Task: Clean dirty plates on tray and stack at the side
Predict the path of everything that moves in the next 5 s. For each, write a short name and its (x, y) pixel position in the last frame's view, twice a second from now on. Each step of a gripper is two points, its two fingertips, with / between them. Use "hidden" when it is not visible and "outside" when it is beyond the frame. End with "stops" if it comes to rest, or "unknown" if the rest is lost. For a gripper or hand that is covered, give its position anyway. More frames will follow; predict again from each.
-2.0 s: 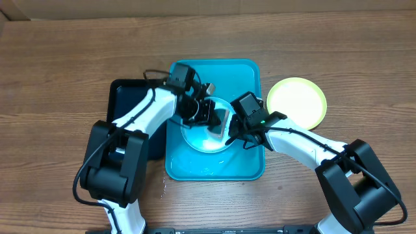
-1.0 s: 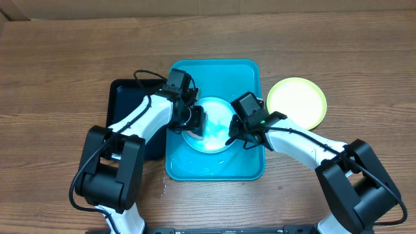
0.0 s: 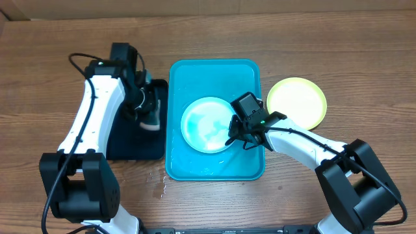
light blue plate: (209, 125) (209, 125) (209, 125) (209, 125) (209, 125) (209, 125) (209, 125) (208, 125) (206, 121) (181, 111) (160, 103)
dark green sponge: (151, 117) (148, 139) stops
robot's left gripper: (151, 114)/(151, 114) (141, 137)/(154, 133) (137, 107)/(155, 102) (95, 123)/(131, 108) (94, 131)/(130, 115) (103, 128)/(136, 113) stops
robot's right gripper: (238, 130)/(239, 130) (237, 130)/(240, 131) (233, 129)/(243, 131) (232, 127)/(243, 129) (232, 126)/(244, 129) (227, 124)/(249, 128) (225, 123)/(250, 128) (235, 126)/(240, 127) (235, 122)/(235, 122) (215, 99)/(215, 99) (191, 107)/(191, 107)

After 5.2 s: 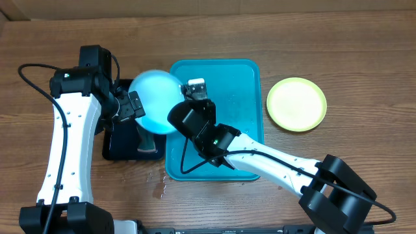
light blue plate: (158, 102) (141, 70) (132, 60) (127, 57) (139, 61) (167, 72) (225, 70) (282, 85) (299, 99) (296, 104) (296, 103)
robot's right gripper: (191, 96)/(191, 96) (179, 62)/(179, 62) (166, 57)/(166, 57) (163, 56)/(164, 56) (174, 55)/(174, 55) (200, 81)/(201, 81) (256, 74)/(256, 74) (329, 104)/(329, 104) (327, 115)/(329, 116) (305, 113)/(335, 127) (299, 111)/(330, 122)

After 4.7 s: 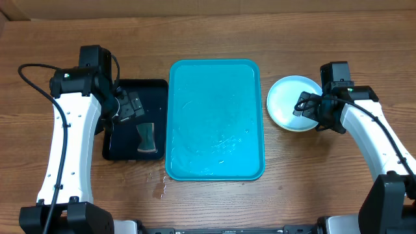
robot's right gripper: (300, 111)/(331, 123) (299, 112)/(330, 122) (299, 111)/(330, 122) (318, 93)/(352, 106) (350, 116)/(390, 127) (365, 165)/(406, 170) (352, 138)/(388, 136) (327, 128)/(362, 120) (303, 130)/(336, 126) (298, 134)/(333, 129) (298, 134)/(333, 129)

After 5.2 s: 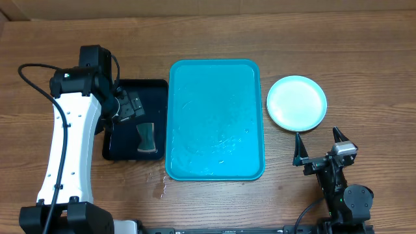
robot's left gripper: (105, 128)/(138, 114) (105, 128)/(138, 114) (103, 127)/(137, 113) (79, 139)/(119, 121) (73, 162)/(114, 144) (93, 179)/(128, 165) (92, 153)/(125, 144) (61, 141)/(105, 150) (79, 133)/(117, 139) (95, 129)/(129, 129) (111, 139)/(144, 136)

